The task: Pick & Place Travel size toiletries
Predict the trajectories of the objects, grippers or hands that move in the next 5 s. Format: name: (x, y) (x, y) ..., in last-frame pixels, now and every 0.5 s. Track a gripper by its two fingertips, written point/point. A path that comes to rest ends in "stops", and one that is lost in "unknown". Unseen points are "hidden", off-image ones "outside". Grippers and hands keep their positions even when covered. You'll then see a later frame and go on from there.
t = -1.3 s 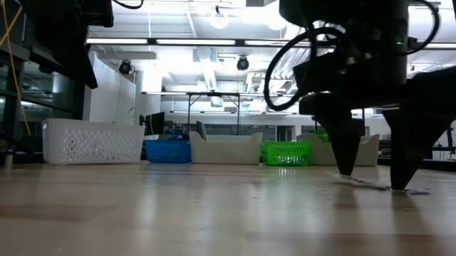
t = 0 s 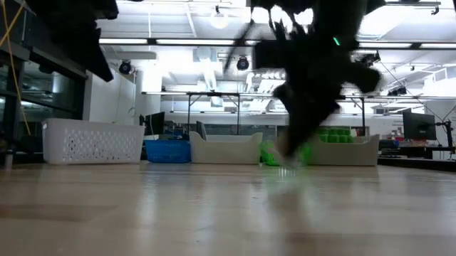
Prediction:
small white toiletry packet: (286, 153) (227, 115) (199, 73) (195, 63) (194, 62) (191, 62) (178, 70) (144, 91) (111, 124) hidden hidden
robot's left gripper: (110, 80)/(112, 79) (153, 76)/(153, 74) (183, 65)/(183, 61) (194, 56)/(195, 47) (194, 55)/(194, 49) (194, 52)/(194, 52) (191, 59)/(191, 59) (142, 79)/(142, 79) (110, 120)/(111, 121) (106, 118)/(116, 122) (104, 98)/(113, 98)
robot's right gripper: (299, 163)/(299, 163) (228, 120)/(228, 120) (199, 76)/(199, 76) (194, 65)/(194, 65) (193, 64)/(194, 64) (193, 64)/(193, 64) (194, 53)/(199, 62) (219, 42)/(225, 56) (219, 46)/(226, 59) (220, 48)/(226, 61) (236, 68)/(244, 79)

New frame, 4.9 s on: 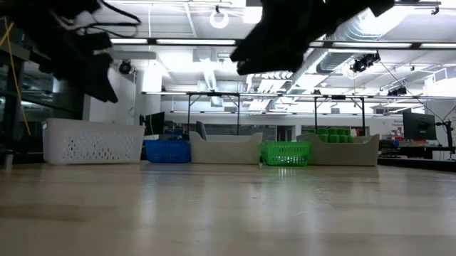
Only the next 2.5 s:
robot's left gripper: (107, 100)/(116, 101) (99, 83)/(103, 78) (107, 69)/(103, 59) (103, 55)/(89, 40) (87, 46)/(56, 32) (106, 62)/(85, 51)
robot's right gripper: (230, 59)/(237, 72) (294, 37)/(293, 58) (347, 31)/(335, 55) (363, 34)/(343, 57) (366, 48)/(342, 69) (357, 70)/(339, 90)

